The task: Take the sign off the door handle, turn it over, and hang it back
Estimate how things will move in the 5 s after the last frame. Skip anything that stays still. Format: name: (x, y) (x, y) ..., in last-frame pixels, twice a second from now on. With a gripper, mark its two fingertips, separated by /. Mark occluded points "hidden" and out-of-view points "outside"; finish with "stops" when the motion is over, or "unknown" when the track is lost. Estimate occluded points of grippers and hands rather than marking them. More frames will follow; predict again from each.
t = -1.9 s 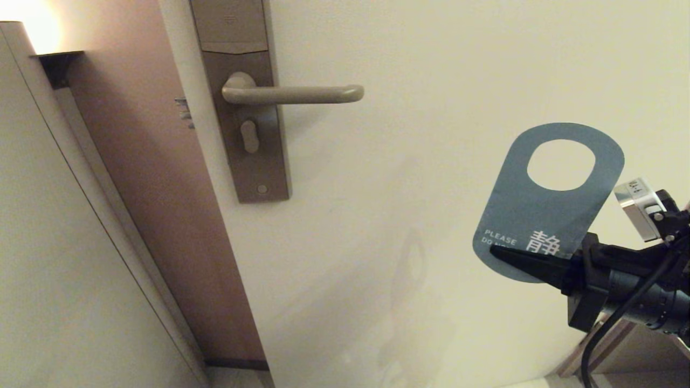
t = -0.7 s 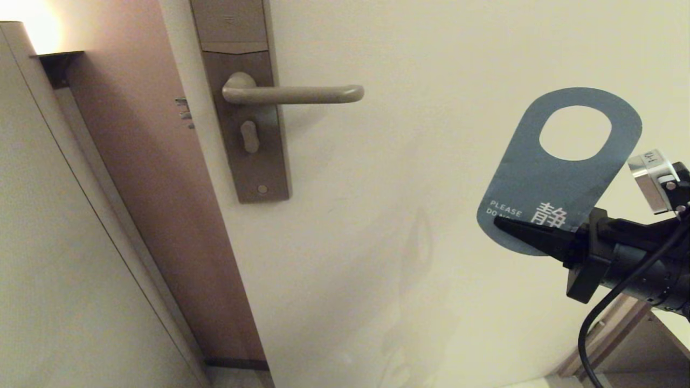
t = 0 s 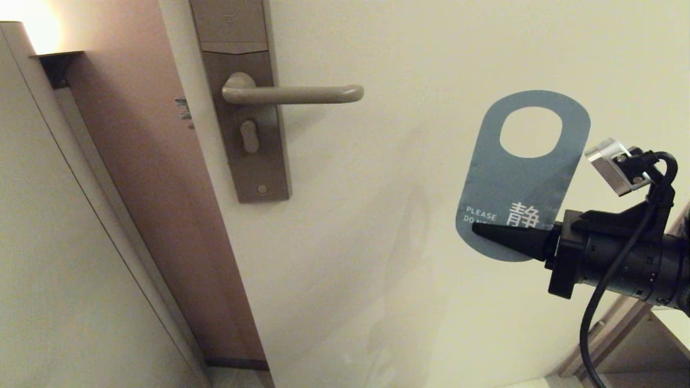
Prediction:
two-sided door hanger sign: (523, 176) (517, 178) (541, 161) (541, 143) (511, 131) (482, 127) (452, 135) (422, 125) (404, 122) (393, 122) (382, 122)
robot's right gripper: (475, 221)/(476, 220) (477, 221)/(478, 221) (501, 212)/(503, 211) (482, 197)/(483, 197) (454, 199)/(456, 199) (430, 187)/(433, 186) (410, 186)/(412, 186) (386, 178)/(388, 178) (371, 174)/(374, 174) (362, 170)/(364, 170) (355, 172)/(357, 172)

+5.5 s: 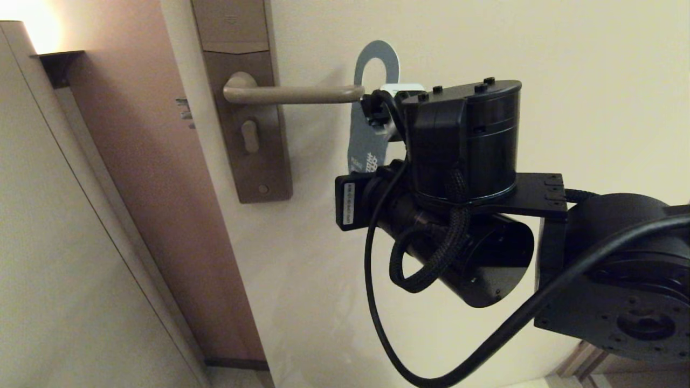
two-sided door hanger sign: (372, 122) (375, 123) (367, 126) (351, 132) (320, 138) (298, 142) (291, 145) (284, 148) stops
robot's right gripper: (353, 168)/(355, 168) (364, 167)/(366, 167) (354, 170)/(356, 169) (343, 182)/(345, 181) (318, 184)/(320, 184) (299, 186)/(301, 186) (294, 187)/(296, 187) (274, 189)/(315, 182) (263, 192)/(328, 181) (274, 208)/(349, 191) (280, 216)/(358, 197)

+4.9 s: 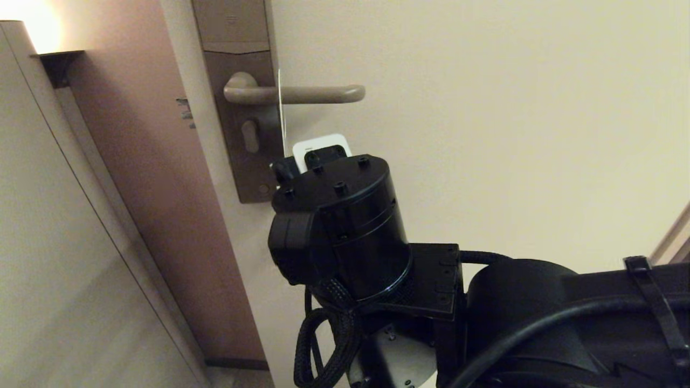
robot's right gripper: (279, 214)/(356, 195) (283, 234)/(361, 210) (288, 253)/(365, 225) (310, 251)/(352, 235) (339, 244)/(341, 243) (342, 219)/(343, 218) (340, 196)/(341, 196) (343, 171)/(344, 171) (341, 163)/(342, 163) (329, 148)/(330, 148) (300, 145)/(302, 145)

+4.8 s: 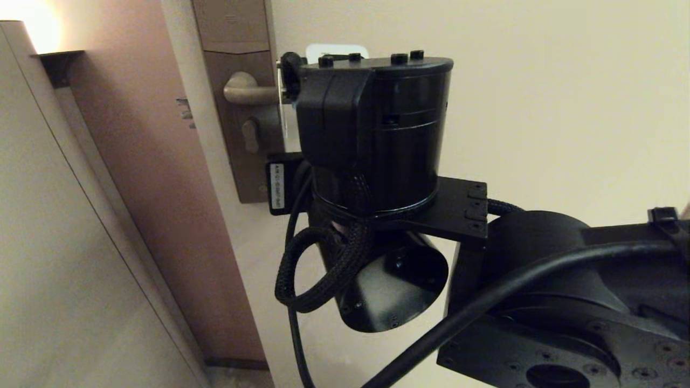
two-sided door hanger sign: (285, 148) hidden hidden hidden hidden hidden hidden hidden hidden hidden (238, 147)
robot's right gripper: (308, 142)/(310, 142) (293, 152)/(295, 152) (277, 146)/(279, 146) (263, 145)/(265, 145) (248, 134)/(250, 134) (231, 128)/(233, 128) (217, 134)/(219, 134) (212, 131)/(214, 131) (212, 121)/(214, 121) (214, 133)/(216, 133) (230, 149)/(232, 149)

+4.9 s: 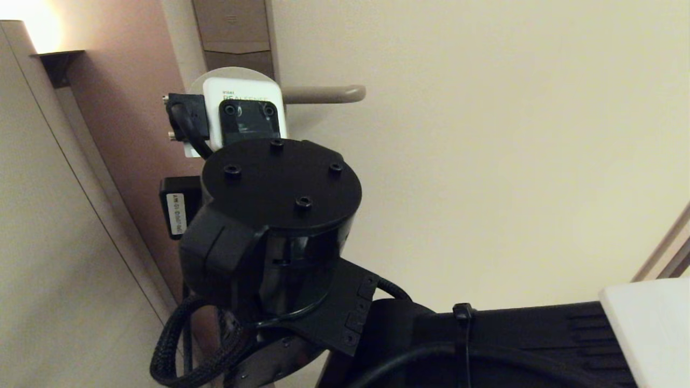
robot's right gripper: (223, 144)/(225, 144) (275, 150)/(276, 150) (344, 145)/(346, 145) (379, 155)/(380, 155) (404, 161)/(405, 161) (445, 167)/(446, 167) (508, 168)/(509, 167) (572, 179)/(573, 179) (625, 218)/(626, 218) (650, 307)/(651, 307) outside

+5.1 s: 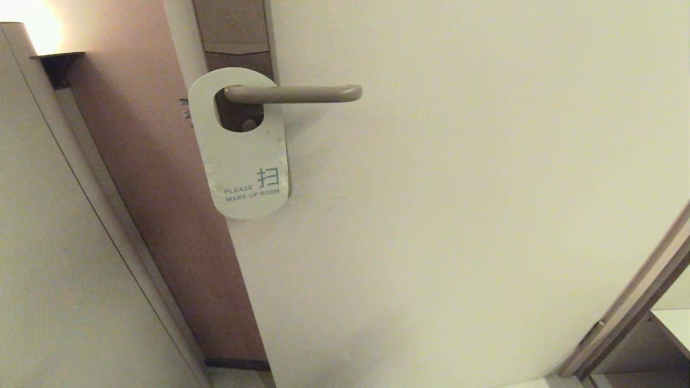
robot's left gripper: outside outside outside outside outside outside outside (15, 237)/(16, 238) (116, 250)/(116, 251) (136, 236)/(137, 237) (149, 227)/(154, 237)

